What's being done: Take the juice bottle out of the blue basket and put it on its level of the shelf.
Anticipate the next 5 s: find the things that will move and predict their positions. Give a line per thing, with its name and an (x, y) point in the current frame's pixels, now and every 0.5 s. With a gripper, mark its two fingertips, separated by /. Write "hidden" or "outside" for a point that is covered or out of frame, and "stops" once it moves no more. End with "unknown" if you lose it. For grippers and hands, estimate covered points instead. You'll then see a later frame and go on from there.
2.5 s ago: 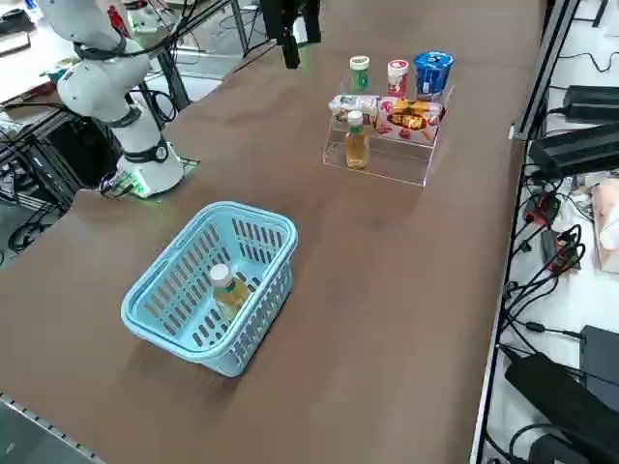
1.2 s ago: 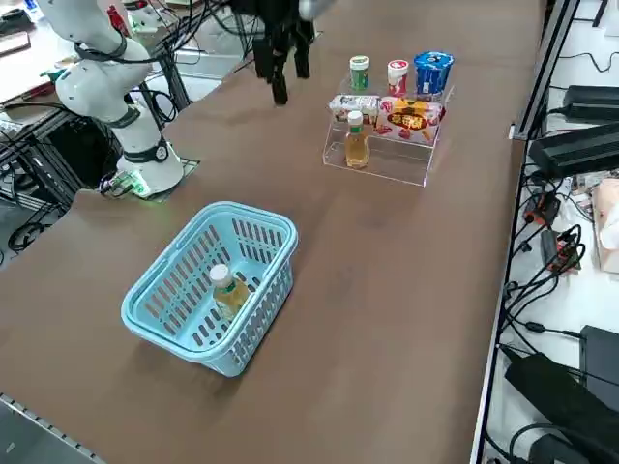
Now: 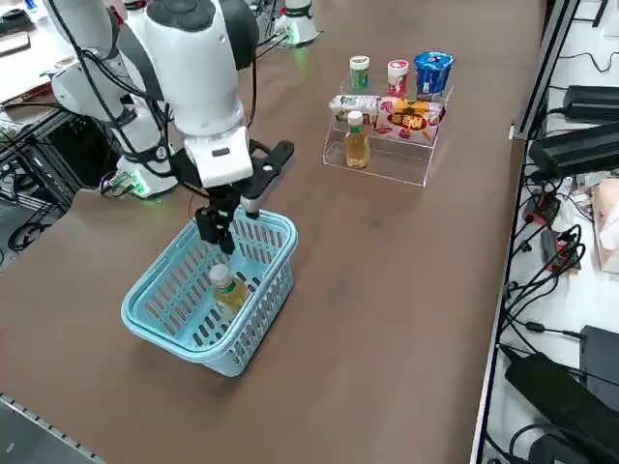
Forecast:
gripper: (227, 250)/(253, 217) (222, 274)/(247, 240) (219, 285)/(243, 251) (212, 290)/(236, 256) (206, 296)/(231, 263) (204, 298)/(228, 265) (207, 297)/(229, 266) (208, 297)/(229, 268) (209, 298)/(231, 269) stops

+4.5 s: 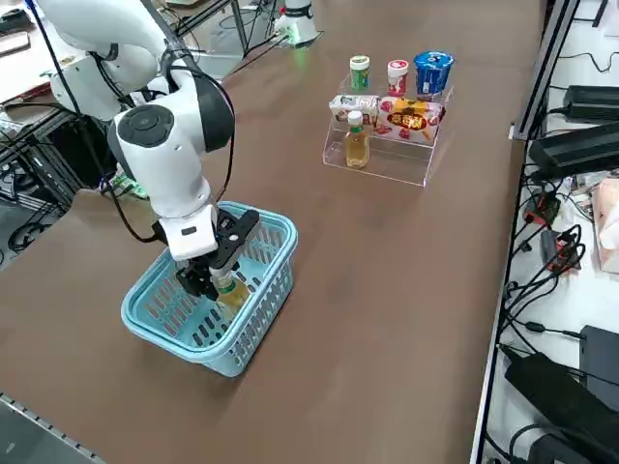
juice bottle with white cap: (229, 293) (229, 293) (230, 293) (230, 290) (223, 273) (217, 257) (247, 203) (277, 150) (319, 130) (366, 121) (380, 121)
gripper: (212, 297)/(234, 268) (213, 297)/(234, 269) (215, 295)/(232, 272) (217, 294)/(231, 274) (215, 287)/(227, 267) (199, 253)/(210, 231) (211, 188)/(220, 166) (264, 127)/(263, 109) (327, 106)/(317, 93) (379, 102)/(361, 94) (394, 109)/(374, 103)

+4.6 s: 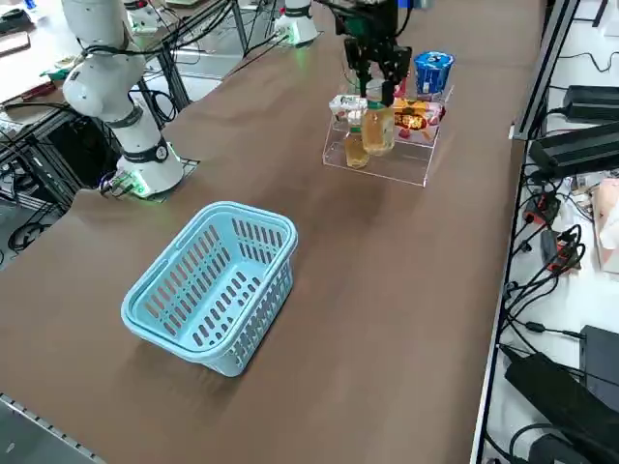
juice bottle with white cap: (377, 119) (381, 121) (384, 123) (387, 125) (390, 129) (392, 136) (392, 138) (393, 139) stops
gripper: (385, 104)/(367, 98) (394, 110)/(375, 105) (397, 112)/(377, 109) (401, 107)/(381, 105) (402, 113)/(382, 112) (405, 121)/(385, 120) (405, 128)/(385, 127) (405, 126)/(385, 125) (405, 124)/(385, 123) (405, 125)/(385, 124) (404, 131)/(385, 130)

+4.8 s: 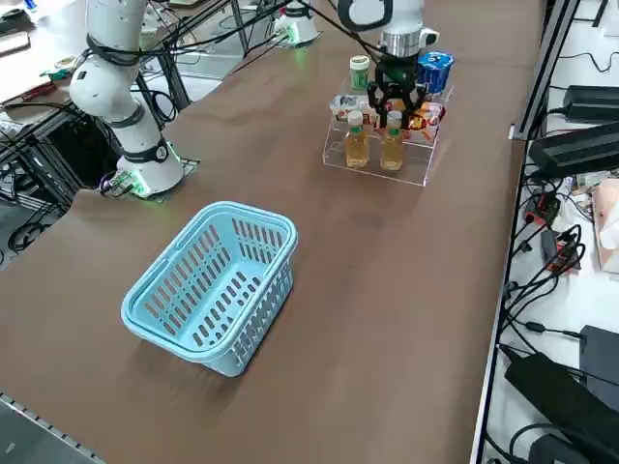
gripper: (404, 128)/(385, 127) (405, 132)/(386, 131) (410, 132)/(385, 131) (425, 123)/(390, 123) (424, 113)/(386, 110) (410, 102)/(375, 92) (394, 96)/(372, 76) (358, 99)/(359, 72) (327, 100)/(339, 75) (297, 85)/(313, 59) (285, 62)/(303, 38)

